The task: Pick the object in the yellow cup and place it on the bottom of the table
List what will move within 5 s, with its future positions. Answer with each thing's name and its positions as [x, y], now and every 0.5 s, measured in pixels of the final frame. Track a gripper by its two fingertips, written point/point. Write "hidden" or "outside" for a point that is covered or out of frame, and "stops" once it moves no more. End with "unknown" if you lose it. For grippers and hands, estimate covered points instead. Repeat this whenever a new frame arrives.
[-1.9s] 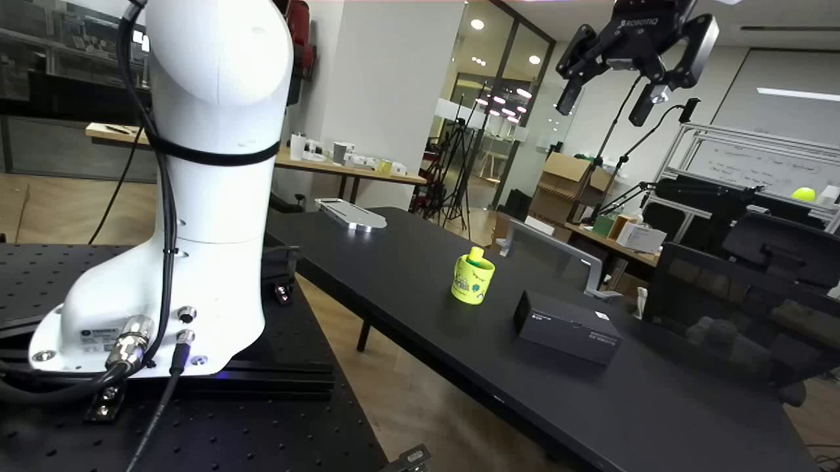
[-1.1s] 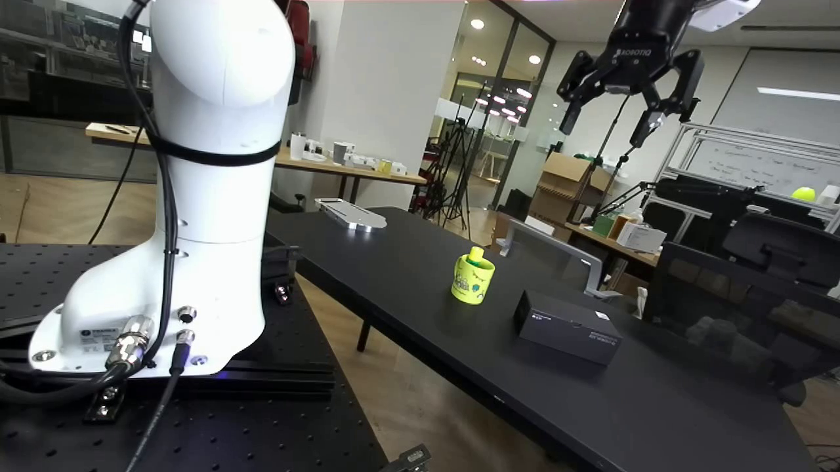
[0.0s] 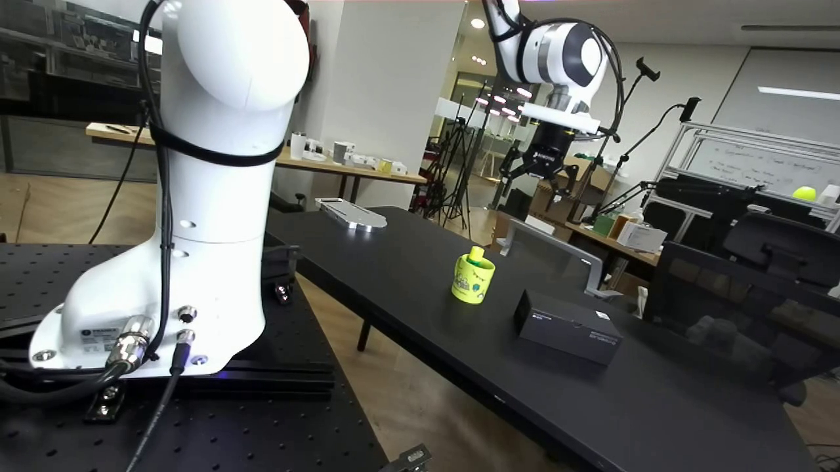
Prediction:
green and yellow glue stick: [471, 270] [471, 270] [471, 270] [471, 270] [471, 270] [471, 270] [476, 249] [481, 222] [451, 216] [418, 213] [398, 209]
gripper: [545, 211]/[506, 198] [536, 210]/[499, 197] [532, 223]/[496, 212] [502, 243]/[469, 231] [498, 256]/[470, 245] [486, 255]/[475, 250] [494, 240]/[483, 233] [497, 207]/[485, 203] [462, 198]/[452, 195] [429, 199]/[419, 197] [406, 195]/[398, 193]

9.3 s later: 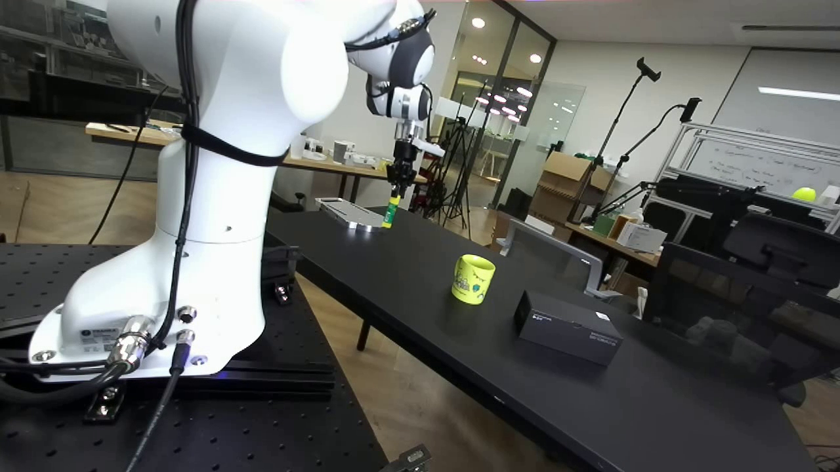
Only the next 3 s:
green and yellow glue stick: [391, 211] [391, 211] [391, 211] [390, 211] [383, 208] [375, 206] [370, 205]
gripper: [400, 198]/[395, 197] [401, 197]/[396, 197] [401, 197]/[396, 197] [401, 197]/[395, 197] [386, 192]/[381, 192] [379, 190]/[373, 189] [385, 181]/[373, 181]

